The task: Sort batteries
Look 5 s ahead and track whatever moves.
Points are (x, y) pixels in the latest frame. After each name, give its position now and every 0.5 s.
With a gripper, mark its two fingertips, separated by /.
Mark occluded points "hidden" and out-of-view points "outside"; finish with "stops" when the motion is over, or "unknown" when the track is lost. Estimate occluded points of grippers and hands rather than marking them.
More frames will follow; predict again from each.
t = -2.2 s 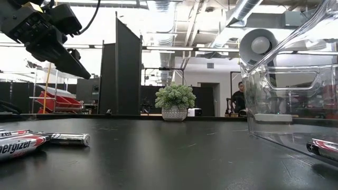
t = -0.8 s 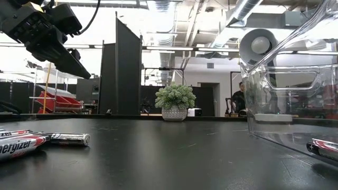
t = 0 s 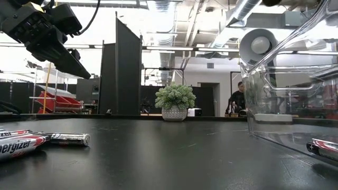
small Energizer battery: (66, 139) (66, 139) (66, 139) (66, 139) (66, 139) (67, 139) (67, 139) (71, 138) (63, 138) (51, 139) (58, 138)
Energizer AA battery: (327, 75) (316, 131) (310, 135) (304, 139) stops
right gripper: (335, 78)/(329, 74) (309, 88)/(302, 85) outside outside (107, 24)/(120, 38) (68, 140)/(79, 136) (64, 147)/(73, 141) (73, 145)/(78, 141) (63, 145)/(69, 141) (49, 146)/(55, 141) (58, 144)/(63, 140)

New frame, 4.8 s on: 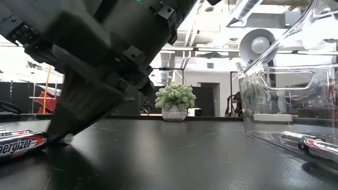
small Energizer battery: (51, 138) (68, 138) (85, 138) (98, 137) (89, 137) (86, 136) stops
right gripper: (49, 145)/(55, 141) (73, 142)/(76, 138) (97, 138)/(97, 135) (111, 129)/(112, 127) (82, 98)/(102, 104) (74, 129)/(109, 131) (83, 143)/(108, 139) (81, 142)/(91, 138) (85, 141)/(90, 137) stops

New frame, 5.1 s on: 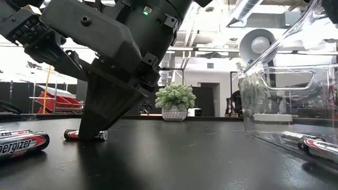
small Energizer battery: (86, 135) (86, 135) (85, 135) (83, 135) (79, 130) (78, 123) hidden hidden hidden hidden hidden
right gripper: (83, 141)/(90, 137) (84, 141)/(90, 137) (85, 141)/(90, 137) (83, 140)/(88, 137) (80, 135)/(85, 131) (79, 127)/(84, 124) outside outside outside outside outside

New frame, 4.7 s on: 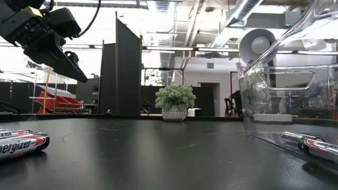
small Energizer battery: hidden hidden (312, 131) (305, 129) stops
Energizer AA battery: (20, 146) (20, 146) (20, 146) (20, 146) (18, 145) (18, 145) (18, 145) (32, 145) (64, 145) (68, 144) (76, 142)
Energizer AA battery: (303, 140) (304, 140) (309, 143) stops
right gripper: outside outside (326, 42)/(306, 45) outside (25, 77)/(84, 97) (0, 115)/(56, 126) (0, 123)/(58, 129) (5, 131)/(62, 131) (18, 155)/(78, 139) (53, 156)/(67, 146) (64, 151)/(75, 145)

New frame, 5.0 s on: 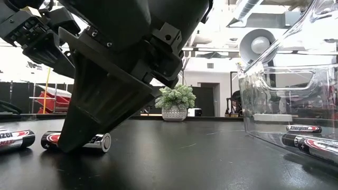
Energizer AA battery: (76, 142) (52, 141) (54, 107) hidden hidden hidden hidden hidden hidden hidden hidden
right gripper: (64, 151)/(75, 145) (40, 151)/(52, 145) (45, 116)/(56, 111) outside outside outside outside outside outside outside outside

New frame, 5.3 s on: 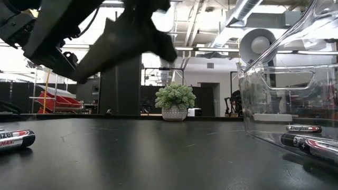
Energizer AA battery: (12, 141) (12, 141) (12, 141) (12, 141) (12, 141) (12, 141) (12, 141) (12, 141) (12, 141) (13, 141) (19, 144)
left gripper: (84, 83)/(87, 80) (82, 85)/(85, 82) (67, 85)/(68, 83) (42, 85)/(39, 84) (17, 85)/(11, 84) (6, 95)/(0, 95) (4, 112)/(0, 112) (2, 129)/(0, 129) (0, 126)/(0, 127) (3, 135)/(0, 138) (0, 139)/(0, 144)
right gripper: (27, 57)/(77, 81) (8, 103)/(57, 123) outside outside outside outside outside outside outside outside outside

